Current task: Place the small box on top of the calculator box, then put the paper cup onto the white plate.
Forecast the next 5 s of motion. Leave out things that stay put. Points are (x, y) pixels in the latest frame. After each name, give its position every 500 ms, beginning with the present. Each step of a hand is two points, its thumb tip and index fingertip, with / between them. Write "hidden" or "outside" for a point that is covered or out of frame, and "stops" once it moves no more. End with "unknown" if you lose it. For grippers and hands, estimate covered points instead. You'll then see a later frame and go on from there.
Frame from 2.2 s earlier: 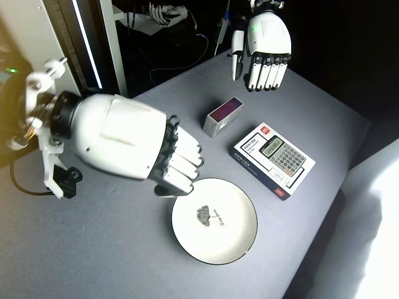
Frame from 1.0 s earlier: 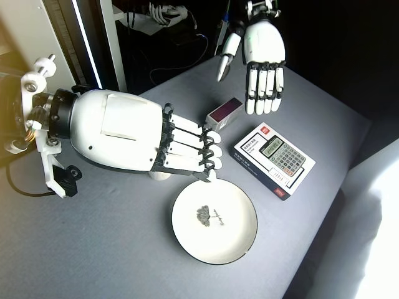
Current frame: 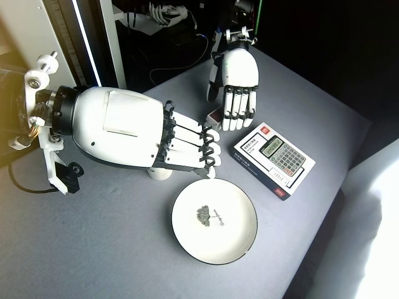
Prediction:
small purple and white box: (223, 117) (222, 116) (222, 115) (220, 113) (229, 119) (244, 128) (258, 137) (270, 145) (269, 146) (268, 149) (268, 150)
left robot hand: (148, 117)/(217, 137) (148, 117)/(217, 137) (148, 117)/(216, 137) (148, 116)/(216, 136) (148, 116)/(216, 136) (148, 115)/(215, 135) (148, 114)/(215, 134) (148, 114)/(216, 133) (149, 113)/(216, 132) (149, 113)/(216, 132) (150, 114)/(213, 125)
right robot hand: (209, 101)/(225, 130) (212, 104)/(225, 131) (215, 106)/(226, 133) (218, 106)/(226, 128) (230, 110)/(238, 131) (248, 118)/(257, 140) (261, 125)/(272, 148) (271, 133)/(285, 156) (266, 135)/(284, 161) (258, 140)/(282, 168) (254, 128)/(287, 158)

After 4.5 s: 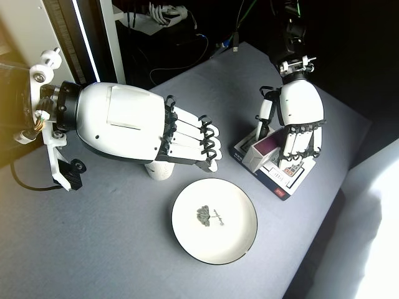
left robot hand: (149, 113)/(216, 132) (150, 114)/(213, 125) (151, 115)/(210, 119) (152, 117)/(209, 119) (151, 120)/(207, 122) (149, 122)/(204, 124) (146, 124)/(201, 126) (149, 130)/(202, 132) (152, 132)/(205, 133) (148, 134)/(202, 133) (142, 136)/(197, 133)
right robot hand: (258, 140)/(282, 168) (254, 128)/(287, 158) (250, 116)/(293, 148) (236, 98)/(278, 131) (221, 83)/(255, 117) (215, 79)/(242, 114) (208, 76)/(229, 110) (205, 76)/(224, 109) stops

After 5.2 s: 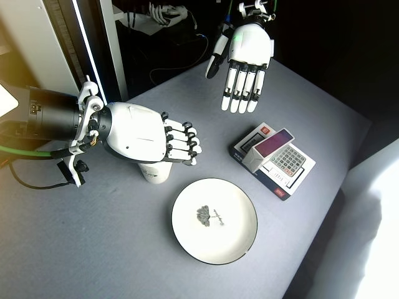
white paper cup with lid: (154, 154) (154, 154) (153, 153) (152, 151) (152, 151) (152, 151) (152, 150) (151, 149) (149, 148) (160, 154) (178, 165)
left robot hand: (140, 136)/(195, 133) (138, 138)/(194, 132) (133, 145)/(192, 130) (129, 149)/(190, 128) (129, 149)/(190, 128) (129, 149)/(190, 125) (129, 148)/(187, 124) (128, 147)/(182, 125) (127, 146)/(177, 126) (137, 151)/(186, 130) (154, 161)/(206, 138)

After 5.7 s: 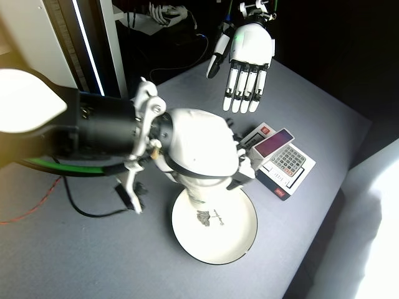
white paper cup with lid: (203, 179) (226, 197) (229, 202) (229, 202) (229, 202) (229, 199) stops
left robot hand: (178, 174)/(234, 148) (205, 192)/(257, 173) (211, 197)/(259, 183) (211, 198)/(259, 183) (211, 197)/(259, 183) (209, 194)/(269, 183) (210, 192)/(278, 184) (210, 187)/(284, 181) (207, 165)/(272, 154) (189, 129)/(249, 110) (170, 108)/(231, 87)

